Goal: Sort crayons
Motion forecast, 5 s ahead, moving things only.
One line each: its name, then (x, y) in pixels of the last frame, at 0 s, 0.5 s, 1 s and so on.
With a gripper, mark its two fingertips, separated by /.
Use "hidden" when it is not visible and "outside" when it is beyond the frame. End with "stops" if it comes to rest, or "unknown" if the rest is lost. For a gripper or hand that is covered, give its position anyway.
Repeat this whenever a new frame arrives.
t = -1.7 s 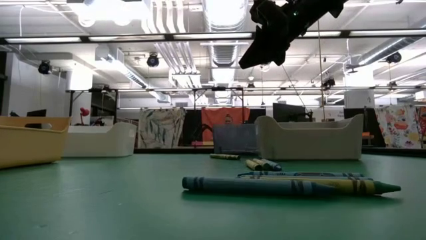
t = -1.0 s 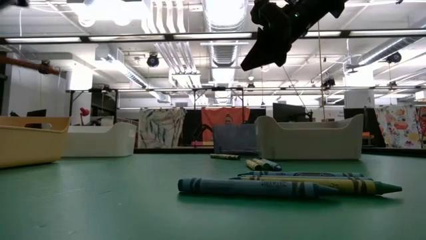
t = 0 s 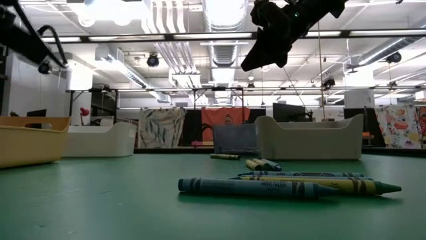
green crayon with yellow wrapper: (224, 157) (224, 157) (224, 157) (224, 157) (224, 157) (224, 157) (224, 157) (215, 157) (207, 135) (261, 98) hidden
robot's left gripper: outside (83, 52)/(83, 52) (102, 27)/(102, 27) (113, 12)/(113, 12) (116, 4)/(116, 4) (116, 4)/(116, 4) (116, 4)/(116, 4) (116, 4)/(116, 4) (116, 4)/(116, 4) (117, 3)/(117, 3) (119, 1)/(119, 1)
robot's right gripper: (242, 67)/(243, 69) (236, 69)/(238, 72) (206, 82)/(208, 83) (206, 112)/(206, 111) (208, 140)/(210, 137) (211, 152)/(214, 149) (212, 158)/(214, 156) (207, 159)/(207, 159) (197, 143)/(197, 143) (240, 88)/(240, 88) (296, 118)/(296, 118)

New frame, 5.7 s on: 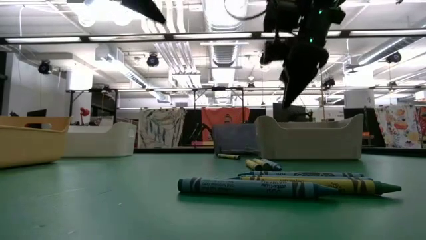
green crayon with yellow wrapper: (228, 157) (228, 157) (228, 157) (228, 157) (228, 157) (228, 157) (221, 115) (211, 63) (204, 18) (205, 3) (211, 5)
robot's left gripper: (162, 21)/(162, 21) (199, 83)/(199, 83) (218, 123)/(218, 123) (232, 134)/(232, 134) (230, 140)/(227, 144) (227, 154)/(225, 157) (221, 154)/(221, 154) (212, 69)/(212, 69) (201, 23)/(201, 23) (204, 1)/(204, 1) (210, 1)/(210, 1)
robot's right gripper: (286, 108)/(284, 110) (263, 58)/(262, 61) (260, 55)/(259, 58) (260, 54)/(258, 58) (260, 54)/(258, 58) (260, 55)/(259, 59) (259, 53)/(258, 58) (248, 41)/(246, 45) (243, 21)/(242, 28) (241, 18)/(240, 24) outside

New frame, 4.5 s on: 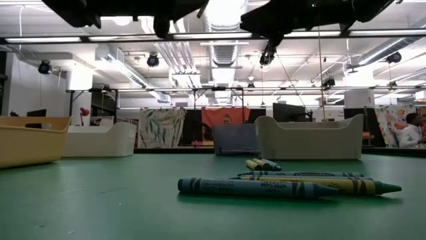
green crayon with yellow wrapper: (205, 3) (211, 5) (219, 6) (235, 17) (277, 66) (311, 105) hidden hidden hidden hidden hidden
robot's left gripper: (204, 1)/(204, 1) (210, 1)/(210, 1) (225, 2)/(225, 2) (225, 5)/(225, 4) (209, 2)/outside outside outside (208, 25)/(210, 6) (192, 7)/outside outside (173, 9)/outside
robot's right gripper: (241, 18)/(240, 24) outside outside/(223, 2) outside (236, 65)/(237, 66) (293, 105)/(294, 105) (293, 102)/(294, 103) (299, 77)/(300, 82) (284, 77)/(285, 80) (273, 62)/(270, 65) (365, 102)/(360, 104)

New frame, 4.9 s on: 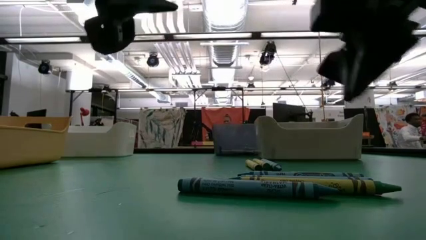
blue crayon: (301, 177) (301, 177) (301, 177) (301, 177) (301, 177) (300, 176) (298, 175) (292, 131) hidden hidden hidden
robot's left gripper: (173, 3)/outside (193, 16)/outside outside (191, 18)/(188, 8) outside outside outside outside outside outside outside
robot's right gripper: (348, 92)/(344, 95) (354, 75)/(349, 80) (368, 108)/(361, 111) (380, 111)/(371, 113) (317, 130)/(308, 127) (307, 158)/(299, 153) (314, 197)/(307, 190) (300, 164)/(300, 164) outside outside outside

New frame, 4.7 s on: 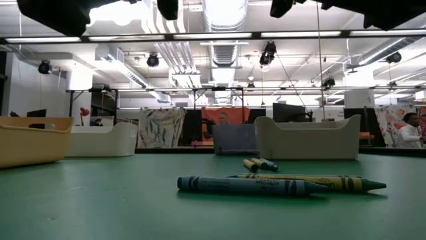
blue crayon: hidden hidden (224, 1) (199, 23) (167, 53) (118, 111) hidden hidden hidden hidden hidden
blue crayon: (269, 164) (269, 164) (269, 164) (269, 164) (269, 164) (269, 164) (269, 164) (269, 164) (269, 164) (269, 164) (283, 164)
robot's left gripper: outside outside outside outside (183, 40)/(183, 40) (125, 105)/(125, 105) (111, 123)/(115, 124) (145, 93)/(149, 93) (169, 22)/(173, 16) outside outside
robot's right gripper: outside outside outside outside (222, 17)/(225, 24) (222, 21)/(225, 28) (223, 31)/(227, 38) (240, 63)/(242, 73) (267, 81)/(260, 83) (255, 138)/(242, 133) (253, 163)/(239, 157)

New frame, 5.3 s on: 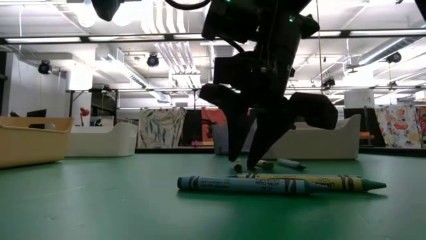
green crayon with yellow wrapper: (238, 165) (226, 165) (228, 127) (264, 87) hidden hidden hidden hidden hidden hidden hidden
blue crayon: (291, 164) (313, 164) (324, 164) (329, 164) (320, 164) stops
robot's right gripper: (248, 172)/(235, 166) (237, 179)/(230, 177) (230, 135)/(229, 135) (265, 90)/(265, 90) (306, 130)/(306, 130) (306, 140)/(306, 140) (296, 128)/(296, 127) (291, 81)/(292, 84) (310, 88)/(312, 91) (339, 152)/(341, 152) (323, 159)/(330, 159)

